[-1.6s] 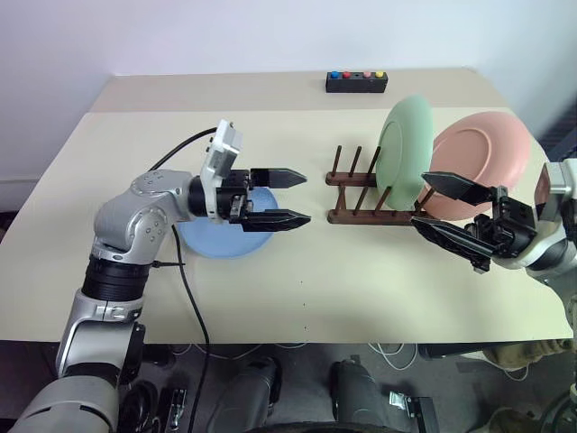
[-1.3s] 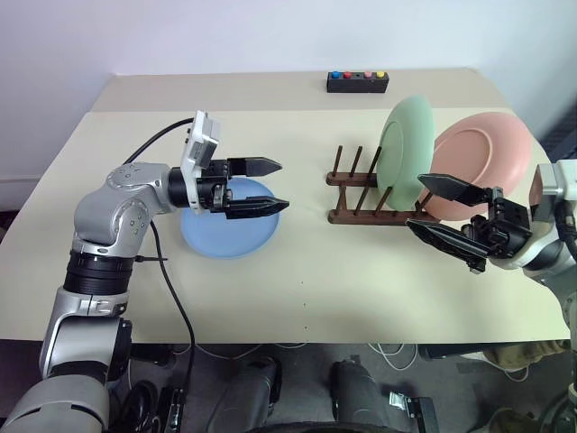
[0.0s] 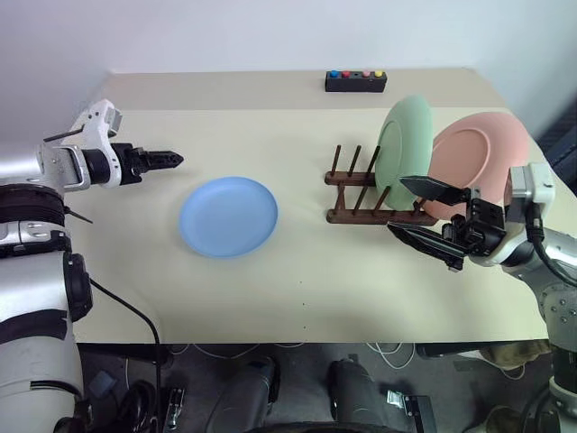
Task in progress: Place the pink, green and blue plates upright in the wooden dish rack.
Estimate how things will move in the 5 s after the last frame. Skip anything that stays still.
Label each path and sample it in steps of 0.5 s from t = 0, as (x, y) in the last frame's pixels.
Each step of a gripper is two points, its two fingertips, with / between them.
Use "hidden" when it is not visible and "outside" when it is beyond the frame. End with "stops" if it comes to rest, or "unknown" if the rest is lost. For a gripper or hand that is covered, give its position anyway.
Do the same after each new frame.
blue plate: (228, 216) (228, 216) (228, 216) (229, 218) (236, 211) (247, 162) (259, 126) (271, 90) (289, 72) (303, 75) (316, 76)
left gripper: (180, 161)/(184, 159) (185, 182)/(189, 181) (189, 204)/(195, 202) (194, 217)/(200, 216) (197, 209)/(200, 208) (206, 175)/(210, 174) (218, 152)/(221, 151) (229, 130)/(233, 128) (244, 118)/(248, 116) (253, 118)/(257, 116) (261, 115)/(265, 114)
right gripper: (399, 179)/(387, 224) (399, 178)/(385, 223) (398, 177)/(383, 222) (398, 177)/(382, 221) (395, 177)/(379, 223) (381, 179)/(366, 226) (355, 160)/(346, 207) (328, 142)/(326, 187) (311, 128)/(312, 170) (311, 143)/(311, 161) (311, 154)/(309, 153)

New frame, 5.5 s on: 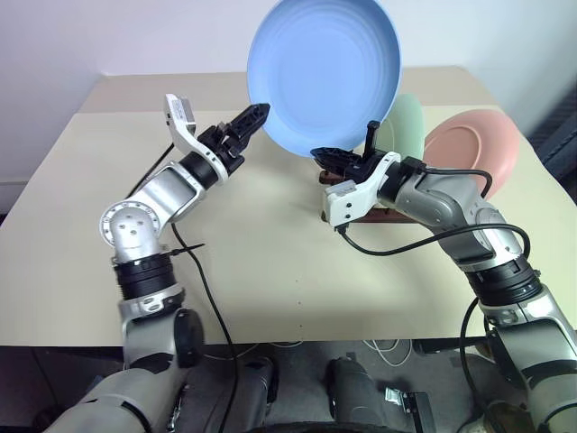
blue plate: (325, 73) (364, 7) (372, 11) (361, 59) (355, 102) (351, 127) (347, 142) (345, 149) (343, 153) stops
green plate: (398, 152) (398, 152) (390, 150) (387, 148) (385, 147) (385, 147) (386, 148) (394, 153) (406, 161) stops
pink plate: (466, 163) (466, 163) (460, 161) (457, 159) stops
left gripper: (265, 106)/(270, 105) (233, 138)/(252, 150) (241, 140)/(261, 154) (247, 146)/(266, 163) (250, 152)/(269, 170) (251, 155)/(270, 172) (251, 156)/(270, 173) (252, 157)/(271, 173) (252, 158)/(272, 174) (253, 155)/(273, 170) (250, 157)/(266, 177)
right gripper: (313, 152)/(310, 151) (318, 53)/(314, 60) (390, 0)/(393, 0) (381, 40)/(381, 41) (370, 81)/(366, 84) (364, 106)/(360, 108) (360, 121)/(356, 123) (359, 126)/(355, 126) (360, 127)/(356, 124) (364, 124)/(360, 120) (392, 101)/(388, 98)

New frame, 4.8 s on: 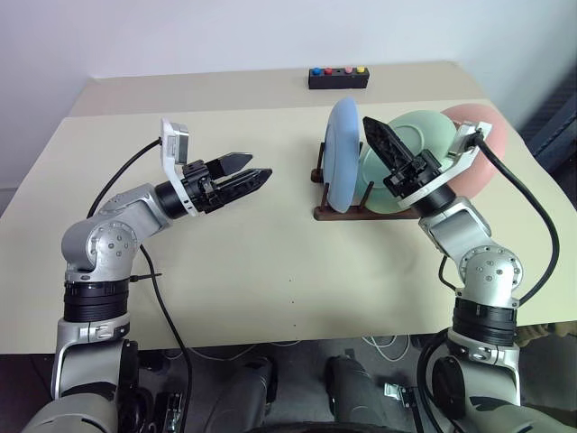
green plate: (408, 162) (408, 162) (410, 163) (409, 163) (408, 162) (403, 158) (392, 156) (387, 155) stops
pink plate: (455, 158) (455, 158) (457, 158) (456, 158) (455, 158) (455, 158) (455, 158) (457, 160) (456, 159) (452, 158) (438, 156)
left gripper: (253, 156)/(272, 170) (245, 159)/(257, 187) (258, 167)/(267, 200) (267, 174)/(274, 210) (266, 179)/(272, 215) (264, 184)/(271, 217) (265, 184)/(272, 217) (266, 183)/(274, 216) (267, 183)/(275, 216) (268, 180)/(276, 213) (269, 170)/(278, 204)
right gripper: (368, 121)/(363, 117) (429, 72)/(424, 70) (449, 140)/(443, 141) (450, 192)/(446, 194) (435, 197)/(431, 199) (433, 179)/(428, 185) (420, 165)/(415, 170) (488, 128)/(482, 134) (517, 137)/(512, 142) (499, 142)/(495, 147) (473, 130)/(470, 135)

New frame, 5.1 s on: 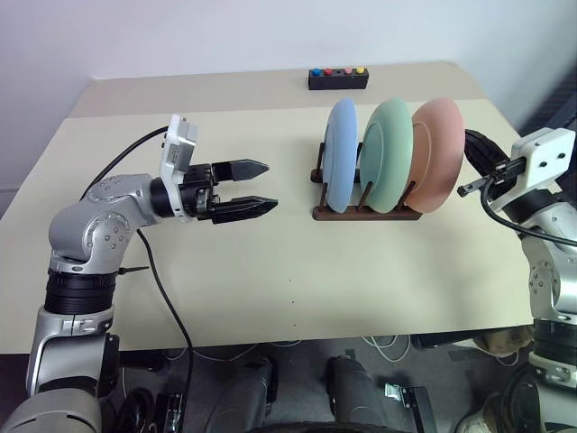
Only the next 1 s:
left gripper: (270, 167)/(279, 202) (266, 166)/(276, 199) (254, 163)/(266, 196)
right gripper: (466, 129)/(463, 134) (545, 92)/(514, 97) (426, 155)/(405, 193)

